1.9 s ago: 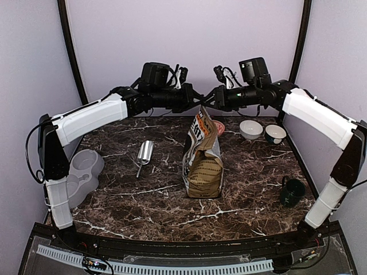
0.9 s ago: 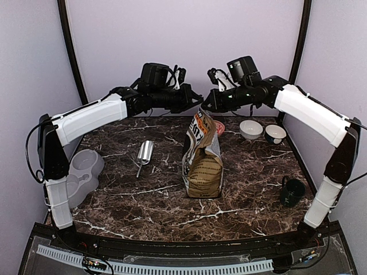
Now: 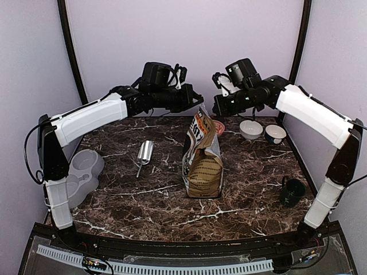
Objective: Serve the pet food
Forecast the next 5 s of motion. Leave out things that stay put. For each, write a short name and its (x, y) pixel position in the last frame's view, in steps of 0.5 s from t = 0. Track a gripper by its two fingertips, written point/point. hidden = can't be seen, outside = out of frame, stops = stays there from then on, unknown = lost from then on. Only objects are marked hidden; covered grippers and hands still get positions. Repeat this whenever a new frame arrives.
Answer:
robot's right gripper: (213, 111)/(213, 111) (205, 100)/(212, 101) (204, 106)/(209, 107) (201, 109)/(205, 110) (201, 109)/(201, 109) (203, 109)/(203, 109) (204, 108)/(204, 108) (206, 109)/(206, 109) (207, 105)/(211, 105) (205, 98)/(209, 101) (203, 101)/(205, 103)

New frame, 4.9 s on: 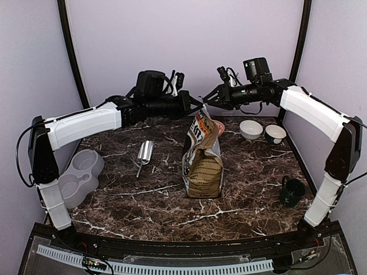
robot's left gripper: (202, 107)/(202, 107) (202, 107)/(202, 107) (202, 107)/(202, 107) (201, 107)/(201, 107) (201, 107)/(201, 106) (204, 101)/(204, 101) (209, 101)/(209, 101) (202, 100)/(202, 100) (199, 103)/(201, 99) (201, 94)/(204, 90) (201, 103)/(204, 100)
robot's right gripper: (204, 101)/(207, 103) (201, 102)/(203, 103) (200, 104)/(200, 104) (207, 106)/(207, 106) (209, 106)/(213, 106) (206, 103)/(213, 107) (208, 106)/(213, 110) (208, 103)/(213, 107) (207, 101)/(211, 104) (208, 102)/(212, 105) (210, 108)/(214, 111)

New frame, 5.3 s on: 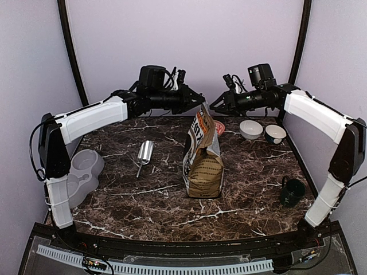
robot's right gripper: (210, 108)/(215, 111) (208, 104)/(213, 107) (206, 102)/(209, 105) (205, 106)/(207, 108) (206, 106)/(207, 107) (204, 106)/(206, 107) (206, 107)/(206, 107) (216, 112)/(216, 112) (214, 103)/(222, 105) (205, 106)/(212, 110) (211, 86)/(217, 92)

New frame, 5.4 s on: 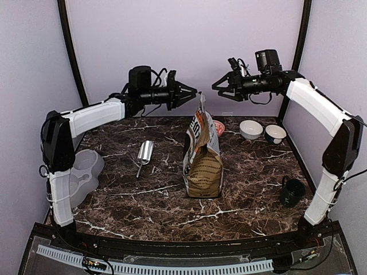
robot's left gripper: (195, 95)/(196, 92) (188, 88)/(191, 84) (193, 94)/(197, 90) (199, 98)/(203, 95) (199, 99)/(203, 96) (199, 99)/(203, 97) (200, 100)/(204, 97) (199, 99)/(203, 97) (199, 100)/(203, 98) (200, 100)/(202, 99) (200, 100)/(201, 100)
robot's right gripper: (212, 88)/(218, 94) (204, 95)/(208, 101) (200, 101)/(202, 104) (200, 102)/(203, 106) (203, 99)/(205, 104) (203, 100)/(206, 103) (202, 102)/(203, 104) (203, 104)/(204, 105) (200, 105)/(202, 107) (196, 107)/(199, 109) (194, 106)/(199, 109)

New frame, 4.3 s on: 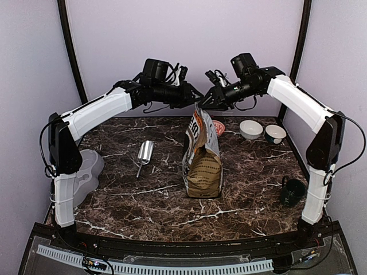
robot's left gripper: (200, 100)/(203, 98) (200, 100)/(201, 100) (200, 100)/(201, 100) (200, 100)/(200, 100) (199, 101)/(200, 100) (195, 99)/(201, 97) (201, 99)/(207, 96) (204, 99)/(210, 97) (207, 100)/(208, 100) (205, 100)/(205, 100) (204, 101)/(205, 101)
robot's right gripper: (198, 107)/(201, 109) (195, 106)/(199, 109) (195, 107)/(199, 109) (194, 108)/(198, 109) (194, 110)/(194, 110) (206, 107)/(206, 107) (212, 106)/(212, 106) (211, 106)/(211, 106) (210, 106)/(210, 106) (214, 107)/(214, 107) (212, 107)/(217, 107)

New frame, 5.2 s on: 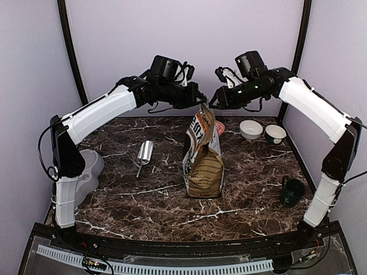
robot's left gripper: (205, 101)/(205, 101) (205, 101)/(205, 101) (199, 101)/(199, 101) (193, 100)/(193, 100) (189, 99)/(201, 98) (198, 107)/(211, 106) (199, 109)/(210, 108) (204, 113)/(205, 113) (200, 111)/(201, 111) (185, 109)/(185, 109) (183, 105)/(194, 106)
robot's right gripper: (209, 106)/(216, 106) (208, 108)/(208, 108) (214, 108)/(214, 108) (215, 109)/(215, 109) (209, 105)/(218, 105) (207, 110)/(216, 111) (205, 114)/(213, 115) (208, 115)/(209, 115) (214, 113)/(214, 113) (221, 113)/(221, 113) (214, 106)/(224, 107)

